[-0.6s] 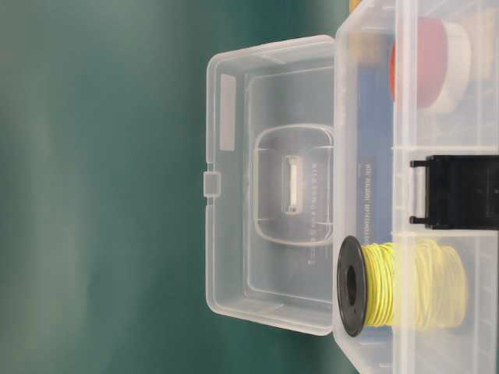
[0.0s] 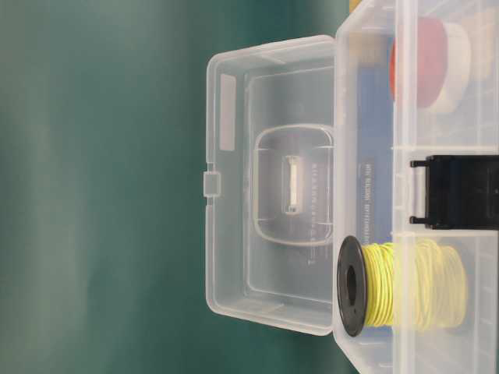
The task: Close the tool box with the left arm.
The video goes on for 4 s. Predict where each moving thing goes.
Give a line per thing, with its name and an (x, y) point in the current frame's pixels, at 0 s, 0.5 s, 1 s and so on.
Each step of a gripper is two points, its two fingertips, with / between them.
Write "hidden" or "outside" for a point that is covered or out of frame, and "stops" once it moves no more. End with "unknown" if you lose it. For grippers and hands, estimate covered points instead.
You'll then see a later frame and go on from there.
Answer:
clear plastic toolbox lid: (273, 185) (273, 185) (272, 185) (272, 185) (253, 186) (264, 187) (337, 187) stops
black robot gripper: outside outside outside (223, 227)/(228, 231) (183, 232)/(189, 238) (168, 265)/(174, 274) (198, 323)/(203, 334) outside outside

